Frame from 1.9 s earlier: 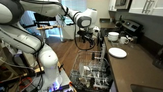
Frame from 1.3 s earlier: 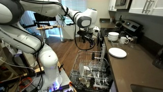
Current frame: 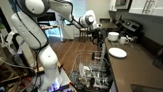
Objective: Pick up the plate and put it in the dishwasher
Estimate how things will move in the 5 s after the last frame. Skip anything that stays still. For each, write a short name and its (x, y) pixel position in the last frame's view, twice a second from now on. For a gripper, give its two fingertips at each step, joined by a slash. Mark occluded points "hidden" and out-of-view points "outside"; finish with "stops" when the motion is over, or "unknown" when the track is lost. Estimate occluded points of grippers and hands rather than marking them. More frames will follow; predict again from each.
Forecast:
gripper: (102, 43)/(95, 45) (109, 44)/(101, 47) (110, 45)/(103, 48) (110, 45)/(103, 48) (113, 44)/(107, 48) (115, 45)/(109, 48) (115, 46)/(110, 49) (115, 45)/(110, 48) (115, 45)/(109, 48) (115, 46)/(109, 50) (114, 48)/(111, 50)

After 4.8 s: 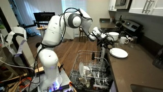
white plate: (119, 53) (119, 53) (120, 53) (121, 53) (121, 53) (119, 52) (118, 51) (119, 51) (120, 51) (118, 49) (116, 45)
gripper: (114, 48)/(110, 50) (114, 48)/(110, 50) (114, 49)/(112, 50) (113, 50)/(112, 51) (113, 50)/(112, 50) (111, 48)/(110, 48) (111, 49)/(110, 49) (112, 49)/(110, 50) (112, 49)/(112, 49) (113, 47)/(113, 47) (112, 44)/(111, 45)

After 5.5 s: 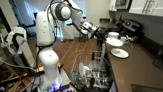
white plate: (114, 42) (113, 43) (111, 44) (107, 43) (103, 44) (96, 47) (93, 49) (92, 51) (95, 51) (96, 50) (93, 51)
gripper: (107, 40)/(106, 41) (106, 41)/(105, 41) (103, 43)/(103, 43) (98, 41)/(98, 42) (97, 42)/(97, 42) (91, 44)/(91, 44) (87, 45)/(87, 45) (89, 47)/(88, 47) (92, 47)/(91, 47) (92, 47)/(92, 47) (89, 47)/(89, 47)

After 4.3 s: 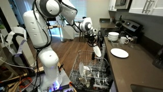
white plate: (97, 50) (94, 51) (91, 51) (90, 51) (88, 52) (87, 54) (86, 55) (85, 57) (86, 58) (86, 58) (86, 60)
gripper: (93, 46)/(93, 46) (91, 47)/(90, 47) (89, 47)/(89, 47) (88, 47)/(88, 47) (87, 47)/(87, 47) (86, 49)/(86, 49) (85, 50)/(85, 50) (85, 52)/(85, 52) (85, 53)/(85, 53) (85, 53)/(85, 53) (86, 55)/(85, 55)

